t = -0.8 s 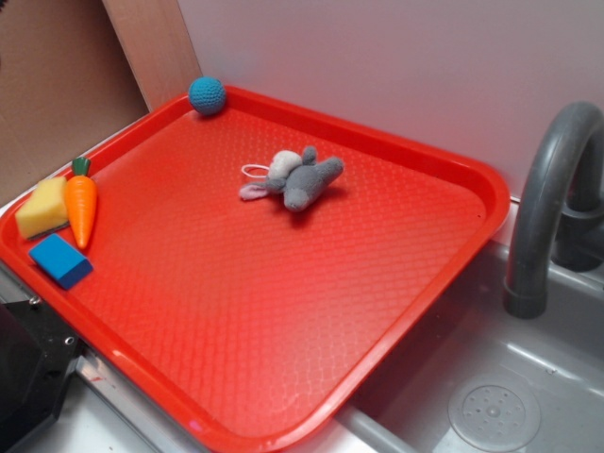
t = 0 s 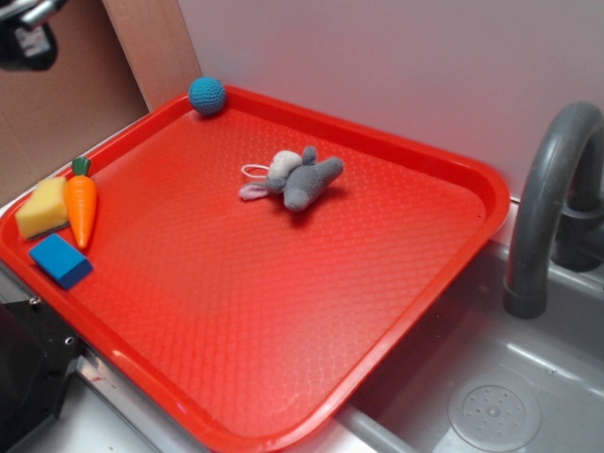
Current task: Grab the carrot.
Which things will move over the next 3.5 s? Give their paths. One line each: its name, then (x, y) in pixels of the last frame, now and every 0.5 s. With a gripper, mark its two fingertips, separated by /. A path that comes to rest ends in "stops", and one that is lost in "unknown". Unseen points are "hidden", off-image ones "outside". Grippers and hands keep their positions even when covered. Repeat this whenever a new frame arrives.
orange toy carrot: (81, 202) (81, 202) (81, 202) (72, 207) (73, 208) (87, 203) (93, 189) (143, 159)
yellow sponge: (44, 208) (44, 208) (44, 208) (35, 212) (32, 214) (39, 210) stops
robot's right gripper: outside/(27, 61) (17, 106)/(89, 98) (43, 161)/(114, 160) (13, 202)/(81, 198) (26, 218)/(92, 212) (68, 212)/(110, 207) (72, 205)/(114, 201) (129, 148)/(171, 146)

